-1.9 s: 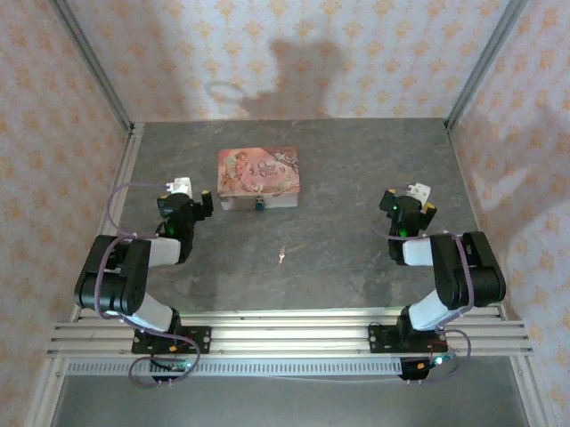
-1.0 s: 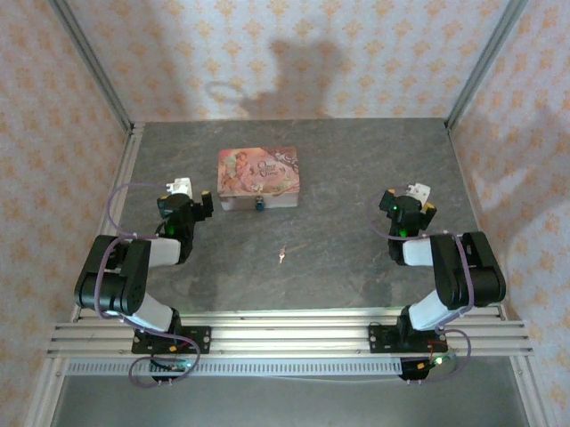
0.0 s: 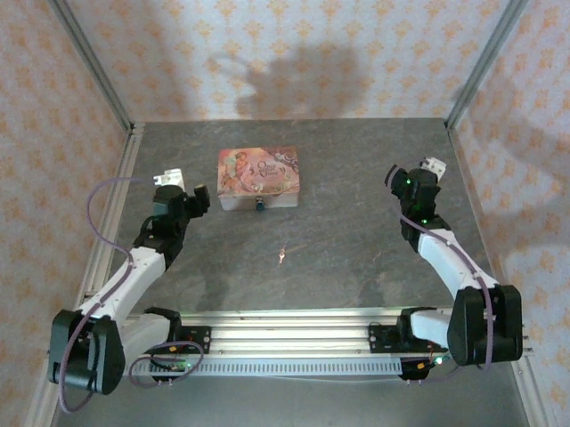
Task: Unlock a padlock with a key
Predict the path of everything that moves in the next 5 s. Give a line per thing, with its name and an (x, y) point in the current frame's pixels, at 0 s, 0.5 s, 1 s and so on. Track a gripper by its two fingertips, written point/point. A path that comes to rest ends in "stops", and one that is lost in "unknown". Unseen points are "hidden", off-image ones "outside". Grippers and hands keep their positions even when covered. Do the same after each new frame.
robot's left gripper: (173, 190)/(200, 186) (248, 232)/(264, 235) (275, 243)/(287, 246) (280, 243)/(289, 246) (278, 248)/(285, 250) (280, 250)/(287, 252) (282, 251)/(283, 252) (282, 251)/(282, 251) (283, 252)/(283, 252) stops
robot's right gripper: (394, 170)/(420, 177) (338, 216)/(353, 220) (325, 225)/(340, 229) (325, 229)/(339, 234) (326, 232)/(341, 238) (325, 232)/(340, 238) (325, 232)/(340, 238) (323, 229)/(337, 235) (320, 233)/(332, 240) (314, 232)/(326, 241) (312, 230)/(322, 239)

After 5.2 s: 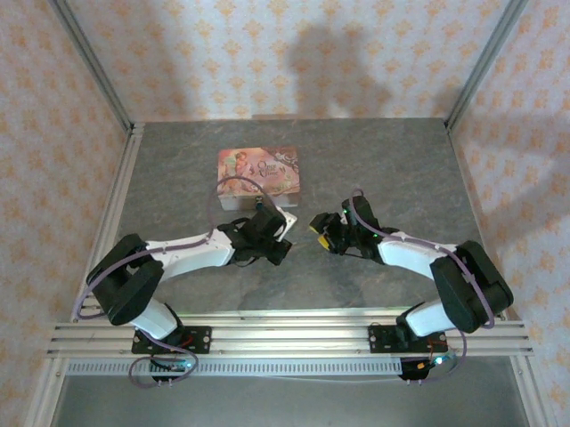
small metal key: hidden hidden (286, 220) (286, 219) (285, 219) (285, 219) (284, 213) hidden hidden (275, 207) (275, 207)
robot's left gripper: (286, 246)/(286, 246) (283, 225)/(283, 225) (285, 221)/(285, 221) (284, 221)/(284, 221) (283, 221)/(283, 221) (282, 221)/(282, 221) (266, 210)/(286, 219) (265, 210)/(278, 216) (272, 208)/(277, 210) stops
robot's right gripper: (307, 228)/(316, 238) (301, 205)/(308, 214) (287, 209)/(294, 214) (286, 211)/(289, 214) (284, 215)/(285, 215) (284, 215)/(284, 215) (286, 212)/(286, 212) (272, 210)/(272, 210) (269, 205)/(269, 205) (270, 200)/(270, 200) (270, 199)/(270, 199)

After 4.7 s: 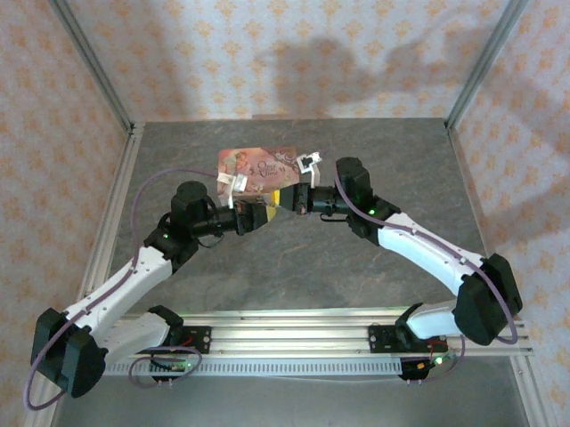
small metal key: (275, 207) (274, 207) (294, 255) hidden hidden hidden (296, 256) stops
robot's left gripper: (273, 209)/(275, 210) (273, 211)/(273, 211) (268, 215)/(268, 215) (281, 242)/(289, 254) (294, 247)/(294, 262) (296, 249)/(295, 259) (295, 253)/(294, 260) (295, 257)/(295, 258) (294, 257)/(294, 257) (296, 254)/(296, 254) (292, 251)/(292, 251)
robot's right gripper: (270, 199)/(270, 199) (270, 199)/(273, 197) (280, 197)/(286, 196) (322, 228)/(331, 230) (346, 241)/(354, 244) (344, 238)/(352, 242) (344, 237)/(351, 241) (343, 236)/(351, 240) (336, 238)/(343, 243) (317, 245)/(324, 252) (312, 245)/(317, 252)

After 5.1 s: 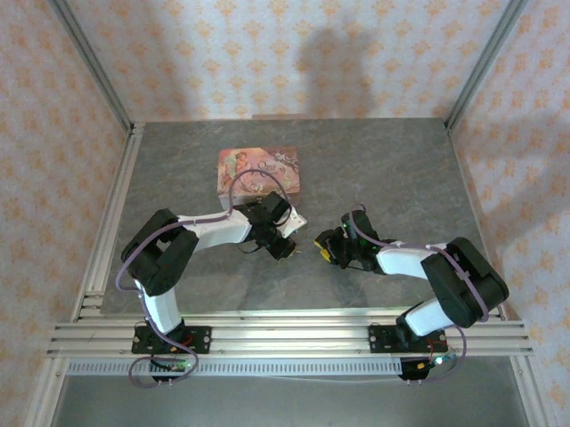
small metal key: (295, 252) (295, 248) (296, 244) (295, 242) (295, 239) (294, 236) (291, 230) (275, 212) (267, 202) (266, 198) (265, 195)
robot's left gripper: (292, 251)/(292, 251) (292, 247)/(293, 247) (295, 244)/(295, 244) (295, 245)/(295, 245) (294, 241)/(294, 241) (295, 239)/(295, 239) (283, 231)/(292, 237) (249, 202)/(261, 208) (261, 196)/(266, 203) stops
robot's right gripper: (311, 245)/(317, 252) (298, 243)/(304, 249) (297, 238)/(301, 242) (296, 235)/(300, 239) (297, 234)/(303, 239) (297, 236)/(299, 238) (291, 225)/(291, 225) (274, 199)/(274, 199) (265, 204)/(265, 204) (259, 189)/(259, 189) (259, 189)/(259, 189)

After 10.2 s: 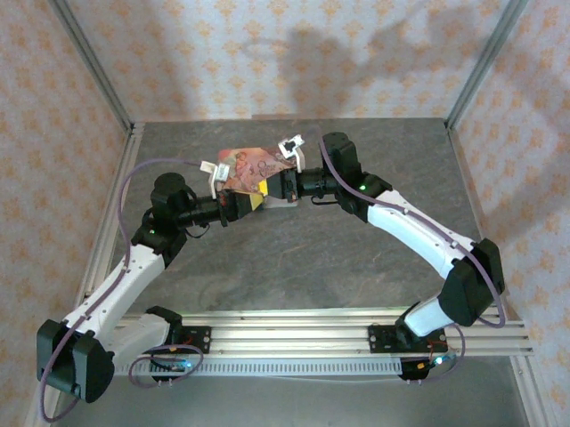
robot's left gripper: (261, 198)/(261, 198) (252, 208)/(252, 208) (220, 235)/(220, 235) (217, 247)/(217, 247) (219, 246)/(219, 246) (220, 246)/(220, 246) (227, 243)/(227, 243) (239, 234)/(239, 234) (243, 226)/(243, 226) (246, 214)/(246, 214) (252, 214)/(252, 214)
robot's right gripper: (258, 189)/(258, 189) (258, 189)/(268, 183) (255, 217)/(273, 213) (254, 216)/(270, 213) (246, 210)/(262, 208) (252, 209)/(263, 207) (259, 204)/(260, 204) (257, 204)/(257, 204) (261, 206)/(261, 206) (261, 199)/(261, 199) (261, 198)/(261, 198)

